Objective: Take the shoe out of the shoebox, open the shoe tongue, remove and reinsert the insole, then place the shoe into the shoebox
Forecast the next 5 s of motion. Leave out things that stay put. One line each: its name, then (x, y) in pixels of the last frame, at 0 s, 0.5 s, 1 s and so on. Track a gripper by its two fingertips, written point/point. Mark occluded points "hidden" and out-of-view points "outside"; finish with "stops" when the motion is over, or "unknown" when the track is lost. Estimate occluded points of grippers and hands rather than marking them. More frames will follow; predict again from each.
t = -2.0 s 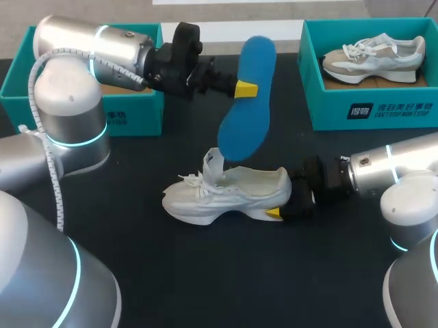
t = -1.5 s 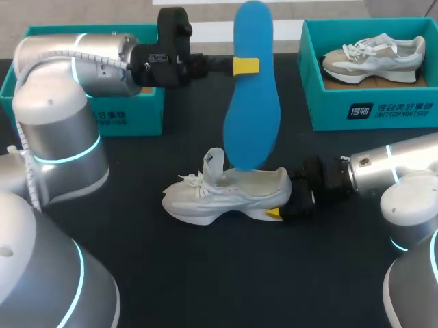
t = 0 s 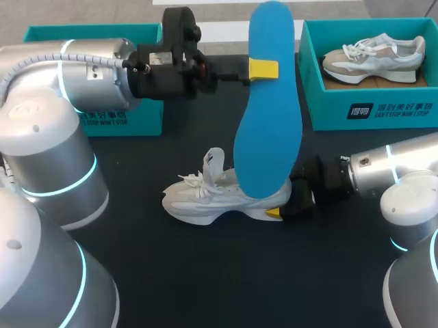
robot's right gripper: (267, 215)/(267, 190) (267, 216)/(267, 189) (267, 217)/(267, 188) (272, 213)/(274, 184) (274, 206)/(278, 177) (273, 204)/(278, 174) (274, 200)/(278, 169) (270, 198)/(275, 168) (269, 199)/(275, 169) (270, 195)/(276, 165) (256, 184)/(260, 155)

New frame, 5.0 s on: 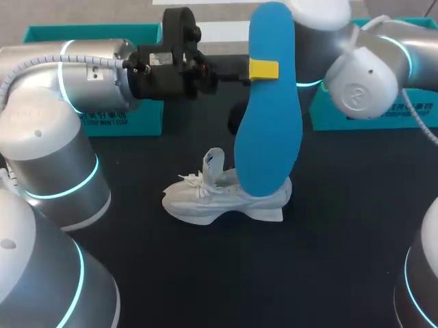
white sneaker: (227, 193) (227, 193) (228, 195) (227, 183) (233, 177) (238, 171) (234, 183) (231, 192) (229, 195) stops
robot's right gripper: (256, 184)/(260, 155) (244, 193)/(247, 171) (247, 188)/(247, 186) (248, 184)/(248, 183) (251, 179)/(252, 179) (254, 181)/(255, 181) (247, 195)/(248, 195) (244, 209)/(245, 209) (235, 207)/(251, 208) (241, 187)/(269, 193) (243, 170)/(268, 182)

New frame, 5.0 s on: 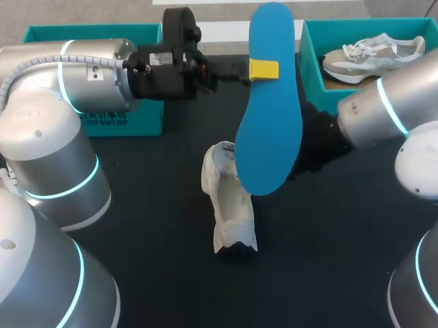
blue and black insole: (270, 103) (270, 103) (270, 103) (270, 103) (263, 105) (240, 102) (221, 94) (220, 94) (219, 99) (211, 110) (222, 113)
robot's left gripper: (278, 73)/(278, 73) (278, 73)/(278, 73) (278, 73)/(278, 73) (278, 73)/(278, 73) (273, 81)/(272, 81) (241, 100)/(240, 102) (222, 94)/(221, 96) (221, 98)/(221, 101) (221, 103)/(221, 105) (209, 117)/(209, 119) (218, 134)/(218, 136)
robot's right gripper: (243, 170)/(268, 182) (259, 130)/(273, 153) (272, 110)/(278, 137) (272, 111)/(279, 138) (272, 111)/(279, 138) (272, 110)/(279, 138) (272, 110)/(279, 138) (272, 110)/(279, 138) (272, 111)/(279, 138) (273, 93)/(280, 123) (265, 89)/(271, 120)

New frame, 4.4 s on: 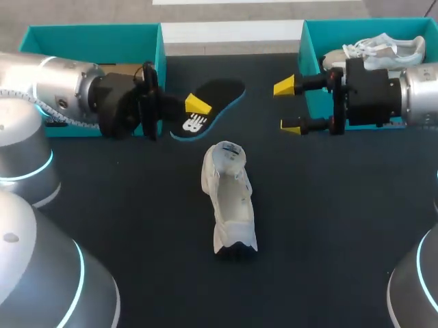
blue and black insole: (209, 109) (220, 112) (231, 115) (240, 118) (242, 123) (243, 128) (244, 133) (242, 136) stops
robot's left gripper: (209, 115)/(209, 117) (215, 133)/(215, 135) (227, 134)/(227, 135) (245, 133)/(244, 134) (247, 135)/(246, 141) (219, 110)/(213, 140) (234, 87)/(210, 119) (242, 90)/(205, 115) (250, 90)/(206, 107) (256, 95)/(207, 102) (258, 96)/(209, 97)
robot's right gripper: (274, 96)/(280, 126) (267, 90)/(274, 121) (257, 94)/(260, 115) (248, 99)/(250, 111) (248, 105)/(248, 107) (249, 115)/(250, 117) (246, 121)/(247, 123) (245, 126)/(245, 127) stops

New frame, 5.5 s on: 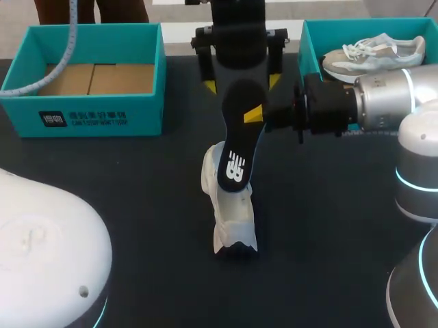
blue and black insole: (242, 135) (244, 135) (244, 135) (244, 134) (244, 133) (240, 131) (238, 133) (235, 134) (230, 137) (212, 142) (200, 145)
robot's left gripper: (266, 87)/(218, 92) (250, 82)/(203, 96) (222, 85)/(182, 106) (210, 86)/(180, 112) (206, 90)/(185, 121) (210, 98)/(201, 124) (224, 104)/(221, 121) (239, 104)/(237, 118) (244, 110)/(244, 113) (233, 114)/(232, 116) (209, 114)/(209, 117)
robot's right gripper: (244, 123)/(244, 125) (246, 124)/(246, 125) (246, 124)/(247, 125) (248, 124)/(248, 125) (246, 121)/(246, 122) (243, 120)/(243, 121) (240, 120)/(241, 122) (237, 122)/(237, 123) (235, 123)/(235, 124) (250, 115)/(253, 137) (273, 113)/(280, 142)

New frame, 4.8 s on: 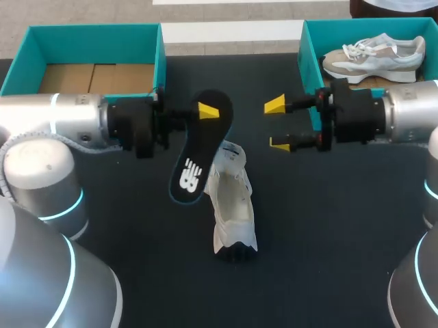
blue and black insole: (202, 145) (197, 145) (193, 146) (192, 147) (188, 148) (180, 151) (184, 168) (194, 189) (205, 210) (212, 215) (223, 217)
robot's left gripper: (219, 117)/(219, 120) (207, 117)/(207, 119) (207, 117)/(207, 119) (206, 117)/(207, 120) (207, 118)/(207, 121) (201, 133)/(202, 136) (207, 145)/(207, 148) (219, 184)/(219, 187) (227, 203)/(227, 206) (230, 204)/(230, 206) (240, 202)/(240, 205)
robot's right gripper: (263, 114)/(268, 143) (275, 115)/(282, 144) (276, 122)/(287, 136) (280, 135)/(287, 128) (282, 142)/(288, 123) (279, 154)/(288, 122) (281, 163)/(286, 127) (275, 191)/(273, 154) (275, 216)/(271, 181) (273, 215)/(269, 180) (272, 218)/(266, 182)

